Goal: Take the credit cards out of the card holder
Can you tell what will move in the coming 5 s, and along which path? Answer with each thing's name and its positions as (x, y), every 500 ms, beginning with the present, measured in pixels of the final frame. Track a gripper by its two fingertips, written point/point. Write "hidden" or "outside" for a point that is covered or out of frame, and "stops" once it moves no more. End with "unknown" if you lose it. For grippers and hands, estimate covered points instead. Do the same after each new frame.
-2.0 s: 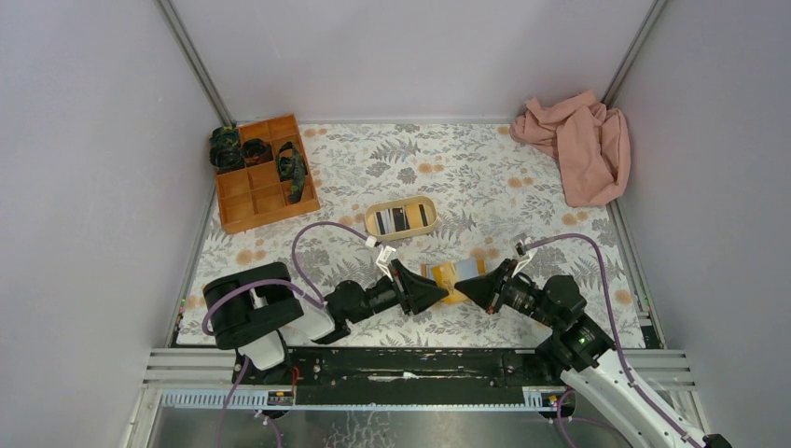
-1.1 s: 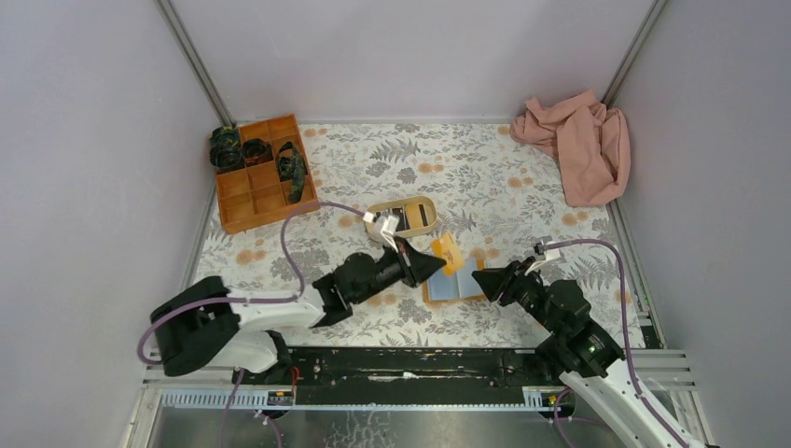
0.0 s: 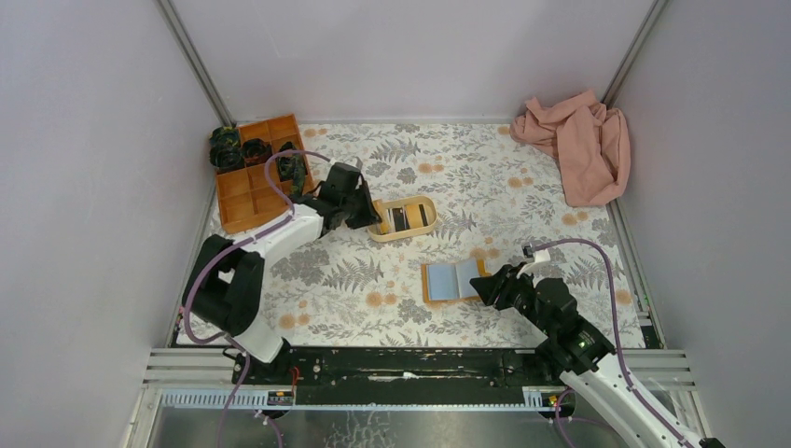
robot's left gripper: (380, 218)/(380, 218) (383, 218)/(383, 218) (386, 218)/(386, 218) (385, 215)/(385, 215) (378, 215)/(378, 215) (377, 218)/(377, 218) (376, 218)/(376, 218) (372, 221)/(376, 218) (358, 219)/(369, 213) (340, 224)/(349, 220) (338, 226)/(348, 223)

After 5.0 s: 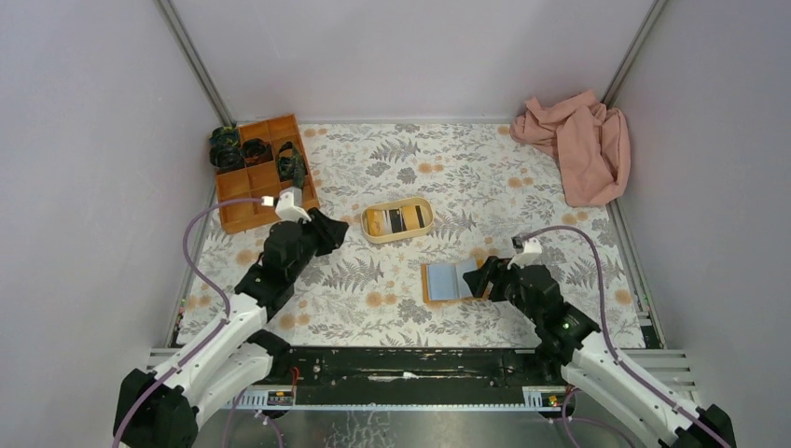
robot's left gripper: (338, 226)/(348, 223) (344, 231)/(355, 229) (374, 248)/(386, 250) (421, 287)/(428, 289) (384, 266)/(395, 267) (381, 261)/(393, 263) (386, 260)/(398, 261) (388, 259)/(399, 260) (388, 259)/(399, 261) (388, 260)/(399, 261) (405, 260)/(412, 262)
robot's right gripper: (464, 275)/(486, 272) (457, 247)/(481, 244) (464, 247)/(488, 245) (477, 275)/(477, 275) (451, 288)/(468, 283) (428, 279)/(452, 268) (431, 284)/(456, 273) (430, 286)/(454, 275) (431, 283)/(449, 275) (438, 280)/(449, 276) (442, 282)/(455, 277)

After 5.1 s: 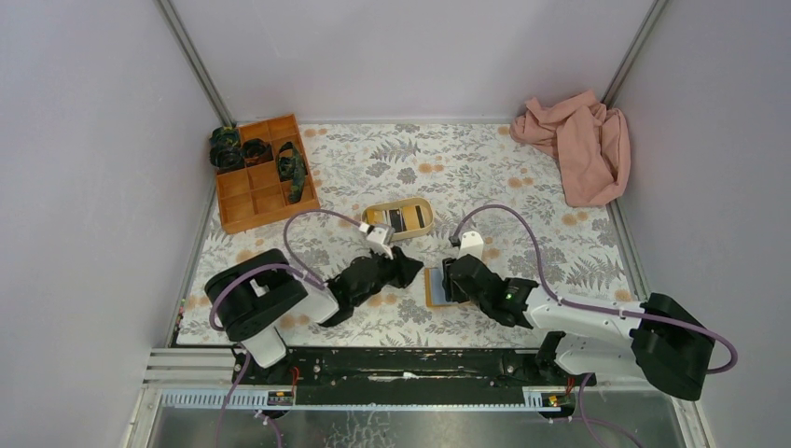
orange card holder with blue sleeves: (457, 285) (465, 285) (466, 286) (465, 284) (463, 283) (457, 287) (456, 293) (459, 295) (466, 296) stops
robot's left gripper: (415, 260)/(423, 263) (440, 278)/(440, 278) (419, 276)/(430, 280) (409, 271)/(420, 274) (409, 271)/(419, 273) (421, 279)/(429, 283) (439, 289)/(443, 290) (453, 292)/(453, 292) (460, 292)/(460, 292) (471, 291)/(471, 291) (457, 287)/(457, 287)
robot's right gripper: (444, 282)/(457, 278) (448, 282)/(462, 278) (448, 292)/(470, 285) (440, 293)/(465, 284) (449, 288)/(458, 285) (447, 287)/(453, 286) (446, 297)/(451, 296) (446, 296)/(454, 294) (453, 289)/(473, 286) (472, 282)/(494, 281) (465, 290)/(479, 289)

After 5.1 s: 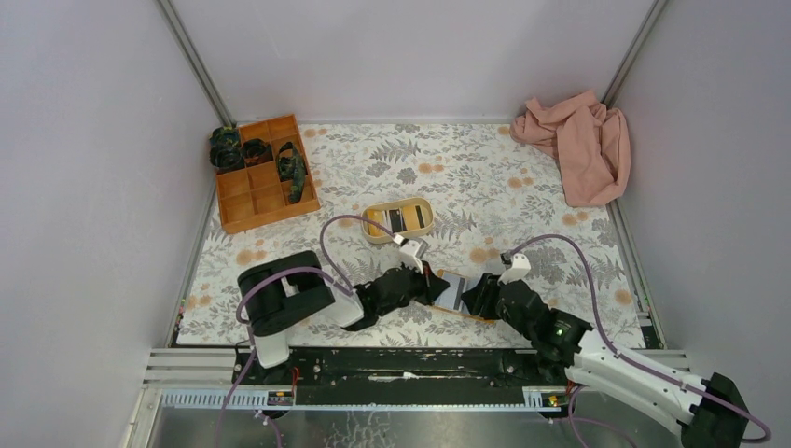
orange card holder with blue sleeves: (465, 296) (463, 295) (464, 294) (464, 293) (465, 292) (465, 293) (461, 297) (460, 288) (458, 280) stops
robot's right gripper: (462, 294)/(475, 294) (455, 298)/(466, 298) (459, 292)/(467, 293) (454, 295)/(462, 295) (459, 293)/(469, 294) (454, 292)/(463, 292) (450, 294)/(459, 294) (452, 285)/(461, 286) (447, 278)/(455, 279) (441, 284)/(451, 284) (442, 286)/(452, 285)

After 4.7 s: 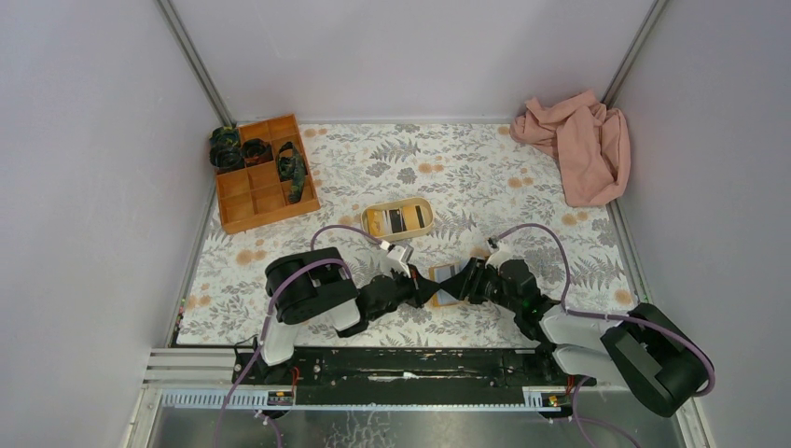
robot's left gripper: (440, 285)/(440, 285) (442, 285)/(442, 285) (442, 286)/(442, 286) (442, 286)/(442, 286) (443, 286)/(443, 286) (444, 286)/(444, 286) (446, 285)/(446, 285) (448, 285)/(448, 285) (448, 285)/(448, 285) (433, 293)/(445, 298) (454, 299)/(458, 305)
robot's right gripper: (439, 284)/(449, 284) (444, 284)/(454, 283) (450, 283)/(460, 282) (456, 280)/(465, 280) (465, 278)/(465, 278) (465, 281)/(478, 282) (459, 282)/(471, 282) (456, 278)/(467, 279) (458, 284)/(458, 284) stops

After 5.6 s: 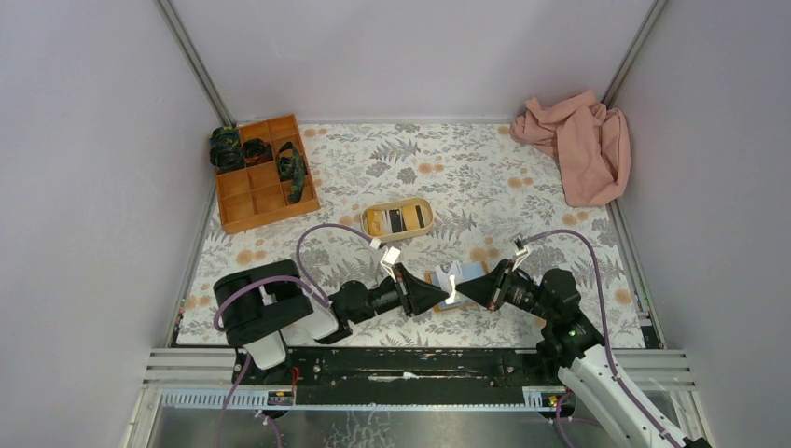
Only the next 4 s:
silver-white credit card: (449, 281) (442, 263) (414, 226) (391, 210) (395, 215) (396, 220) stops
robot's left gripper: (446, 291)/(448, 293) (443, 283)/(443, 283) (419, 217)/(419, 217) (388, 224)/(388, 224) (392, 224)/(392, 224) (388, 226)/(393, 226) (381, 220)/(391, 219) (422, 283)/(429, 284) (440, 292)/(446, 292)
robot's right gripper: (456, 287)/(456, 287) (460, 284)/(466, 281) (468, 279)/(477, 278) (469, 280)/(477, 278) (468, 281)/(477, 280) (468, 282)/(477, 280) (468, 283)/(477, 281) (464, 292)/(477, 291) (461, 290)/(475, 288)

